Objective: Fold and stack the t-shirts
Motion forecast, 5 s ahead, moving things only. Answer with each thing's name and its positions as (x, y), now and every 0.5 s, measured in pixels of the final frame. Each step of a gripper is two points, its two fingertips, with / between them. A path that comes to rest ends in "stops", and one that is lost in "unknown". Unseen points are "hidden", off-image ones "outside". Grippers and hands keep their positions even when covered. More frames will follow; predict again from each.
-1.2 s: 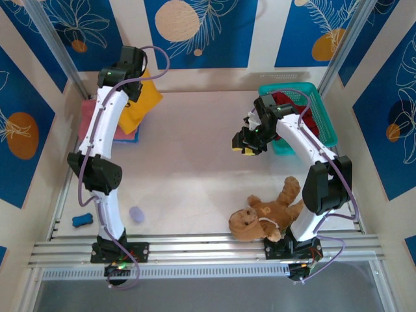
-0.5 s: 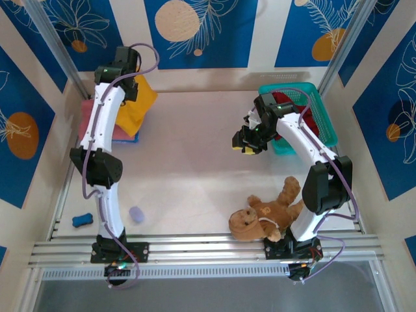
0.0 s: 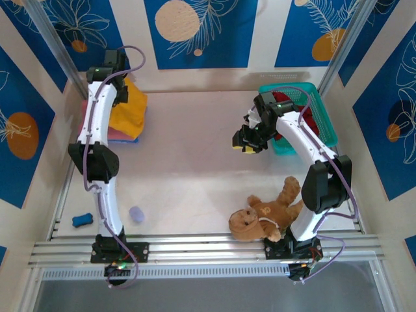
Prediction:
folded yellow cloth: (124, 107) (119, 109) (116, 112) (114, 114) stops
robot's left gripper: (111, 99)/(111, 99) (100, 103)/(101, 103) (93, 110)/(93, 110) (92, 117)/(92, 117) (92, 114)/(92, 114) (84, 111)/(96, 111) (66, 103)/(92, 101) (109, 138)/(132, 135) (117, 149)/(139, 150) (118, 154)/(140, 153) (121, 150)/(143, 150)
robot's right gripper: (234, 148)/(243, 151) (235, 148)/(244, 151) (233, 149)/(242, 151) (229, 151)/(238, 153) (226, 152)/(236, 154) (226, 152)/(236, 154) (224, 145)/(245, 150) (242, 145)/(264, 143) (269, 141)/(292, 143) (271, 139)/(293, 141) (268, 136)/(289, 135)

